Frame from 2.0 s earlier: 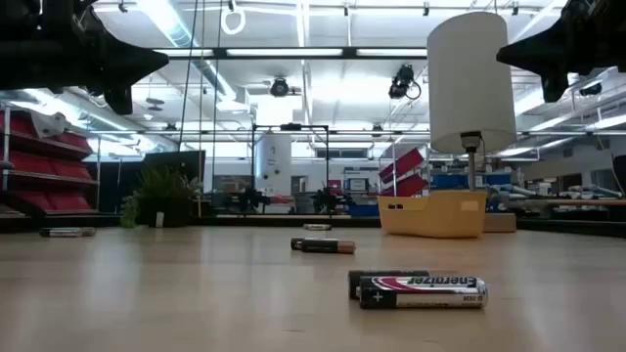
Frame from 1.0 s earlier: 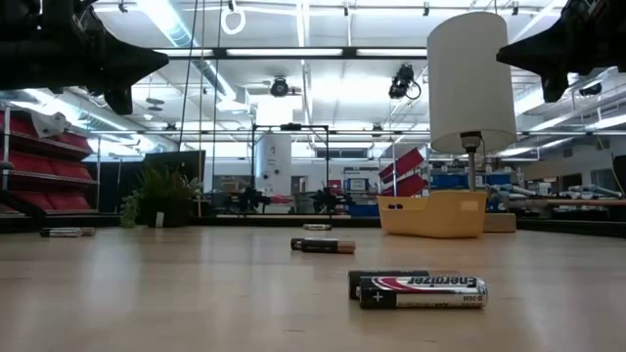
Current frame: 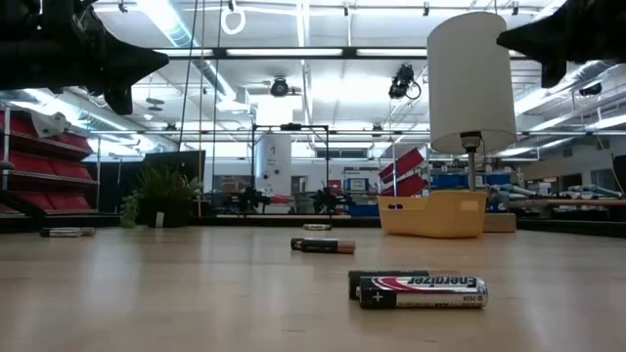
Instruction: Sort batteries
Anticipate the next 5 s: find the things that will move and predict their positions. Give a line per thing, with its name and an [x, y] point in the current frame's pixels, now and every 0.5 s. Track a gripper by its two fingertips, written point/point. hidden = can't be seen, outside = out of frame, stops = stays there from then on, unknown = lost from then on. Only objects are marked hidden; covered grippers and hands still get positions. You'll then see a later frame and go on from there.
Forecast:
robot's left gripper: [169, 59]/[169, 58] [169, 61]/[169, 60] [170, 71]/[170, 71] [181, 85]/[181, 85] [193, 119]/[193, 119] [193, 134]/[193, 134] [194, 132]/[194, 132] [193, 129]/[193, 129] stops
robot's right gripper: [498, 35]/[498, 36] outside [478, 60]/[478, 62] [438, 87]/[438, 88] [389, 101]/[390, 102] [348, 110]/[350, 111] [304, 139]/[310, 138] [314, 145]/[318, 144] [322, 172]/[325, 172] [309, 197]/[311, 195] [316, 217]/[317, 216]

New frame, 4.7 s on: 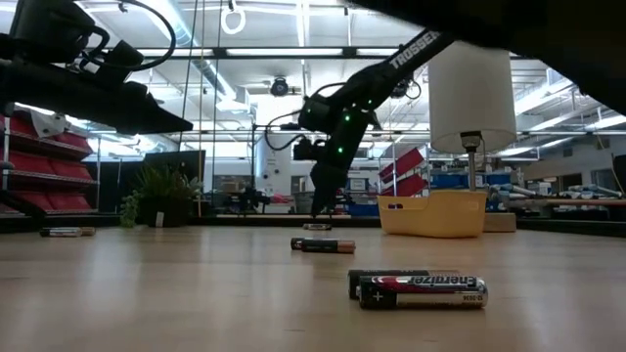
robot's left gripper: [194, 126]/[194, 126] [194, 125]/[194, 125] [194, 123]/[194, 123] [196, 112]/[196, 112] [218, 129]/[219, 129] [272, 153]/[272, 153] [297, 198]/[297, 198] [293, 207]/[294, 207] [293, 207]/[294, 207] [296, 205]/[296, 205] [297, 203]/[297, 203]
robot's right gripper: [312, 214]/[313, 212] [326, 220]/[327, 219] [325, 218]/[324, 216] [326, 216]/[326, 215] [317, 190]/[317, 190] [333, 155]/[333, 155] [331, 180]/[331, 180] [321, 207]/[321, 207] [316, 215]/[316, 215] [319, 220]/[317, 219] [319, 220]/[318, 220]

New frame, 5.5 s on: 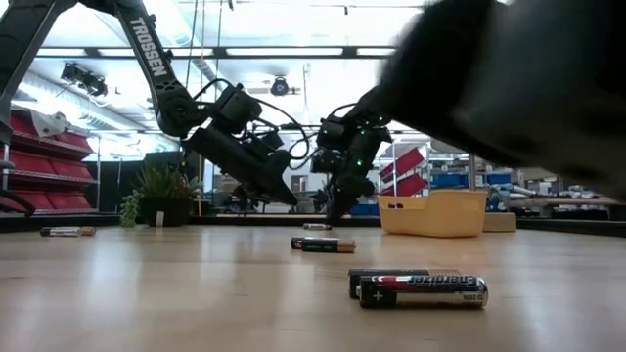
black battery: [317, 227] [317, 227] [317, 227] [318, 227] [320, 227] [325, 227] [327, 227] [327, 227] [327, 227] [327, 226] [345, 196]
robot's left gripper: [297, 203]/[297, 203] [307, 208]/[308, 207] [297, 218]/[297, 218] [303, 223]/[303, 223] [306, 227]/[306, 227] [313, 224]/[313, 224] [315, 223]/[315, 223] [308, 219]/[309, 218] [301, 219]/[301, 219] [300, 219]/[300, 219] [296, 186]/[296, 185]
robot's right gripper: [327, 225]/[326, 224] [340, 213]/[339, 213] [343, 207]/[343, 208] [356, 209]/[356, 209] [357, 208]/[357, 208] [345, 204]/[345, 205] [335, 204]/[334, 204] [333, 216]/[332, 216] [335, 225]/[333, 224] [338, 235]/[337, 234] [342, 199]/[342, 199]

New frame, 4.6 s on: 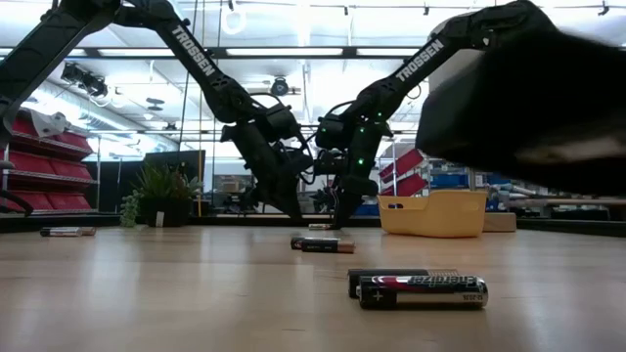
black battery: [327, 226] [350, 189] [385, 174] [417, 189] [420, 196] hidden hidden hidden hidden hidden hidden
silver and black battery: hidden hidden hidden hidden hidden hidden hidden hidden hidden [607, 235] [572, 232]
robot's left gripper: [301, 219]/[301, 219] [296, 172]/[296, 172] [270, 161]/[270, 161] [271, 169]/[271, 169] [272, 167]/[273, 167] [276, 164]/[276, 163] [282, 158]/[282, 158] [278, 164]/[278, 164] [276, 166]/[277, 165] [274, 169]/[274, 168] [270, 173]/[270, 173]
robot's right gripper: [337, 233]/[337, 233] [345, 190]/[345, 190] [384, 164]/[384, 165] [420, 190]/[420, 191] [436, 188]/[436, 188] [510, 149]/[507, 153] outside outside outside outside outside

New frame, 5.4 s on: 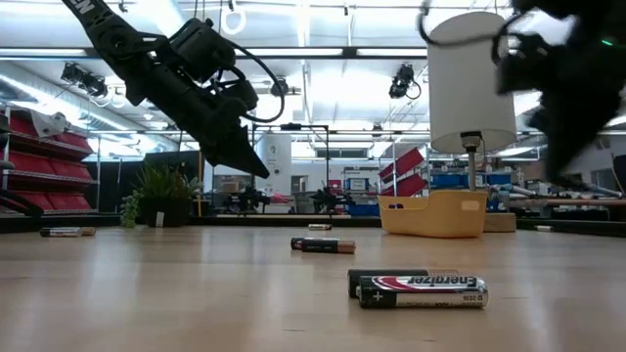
robot's left gripper: [269, 175]/[269, 175] [269, 174]/[269, 174] [266, 178]/[266, 178] [263, 181]/[263, 181] [244, 201]/[244, 201] [244, 200]/[244, 200] [244, 200]/[244, 200] [237, 207]/[237, 207] stops
robot's right gripper: [543, 177]/[542, 177] [437, 135]/[437, 136] [423, 142]/[425, 143] [421, 143]/[427, 144] [501, 175]/[508, 174] [537, 181]/[542, 180] [584, 209]/[584, 209] [552, 210]/[552, 210] [539, 223]/[539, 223] [510, 195]/[510, 195] [570, 164]/[570, 164]

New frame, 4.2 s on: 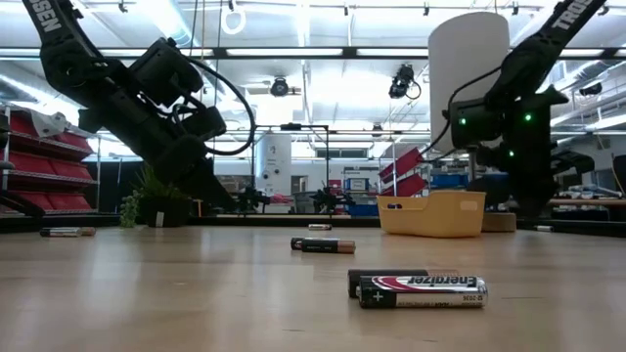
table lamp with white shade: [471, 122] [471, 122] [471, 122] [471, 122] [470, 123] [468, 124] [466, 124] [461, 125] stops
robot's left gripper: [236, 208]/[236, 208] [233, 212]/[233, 212] [236, 208]/[236, 208] [247, 194]/[247, 194] [247, 194]/[247, 194] [249, 191]/[249, 191] [249, 191]/[249, 191] [249, 191]/[249, 191] [249, 191]/[249, 191] [250, 189]/[250, 189] [252, 186]/[252, 186]
robot's right gripper: [528, 219]/[528, 219] [534, 175]/[534, 175] [585, 175]/[585, 175] [567, 206]/[567, 206] [569, 221]/[569, 221] [557, 220]/[557, 220] [511, 214]/[511, 214] [492, 217]/[492, 217] [542, 223]/[542, 223] [542, 216]/[542, 216] [539, 217]/[539, 217]

